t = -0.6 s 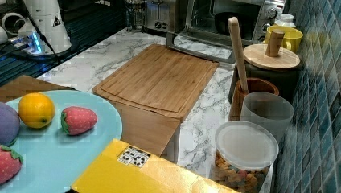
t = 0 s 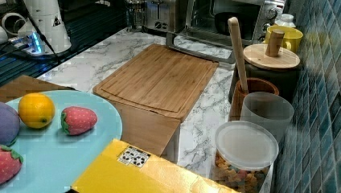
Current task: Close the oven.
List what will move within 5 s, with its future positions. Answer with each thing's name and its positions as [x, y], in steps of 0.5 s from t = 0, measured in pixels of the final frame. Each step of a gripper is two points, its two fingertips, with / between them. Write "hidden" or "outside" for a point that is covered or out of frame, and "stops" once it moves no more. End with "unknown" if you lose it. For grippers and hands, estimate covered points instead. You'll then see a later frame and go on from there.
robot gripper: outside outside [163, 23]/[181, 28] [166, 29]/[185, 33] [170, 39]/[192, 42] [174, 48]/[192, 53] [182, 49]/[198, 54] [187, 49]/[201, 53] [190, 48]/[201, 51] [192, 46]/[200, 49] [195, 44]/[200, 46]

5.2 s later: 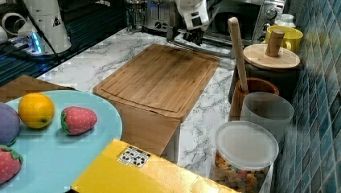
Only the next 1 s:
toaster oven door: [208, 41] [212, 30] [219, 21]
robot gripper: [196, 43]/[200, 45] [201, 32]/[205, 33] outside

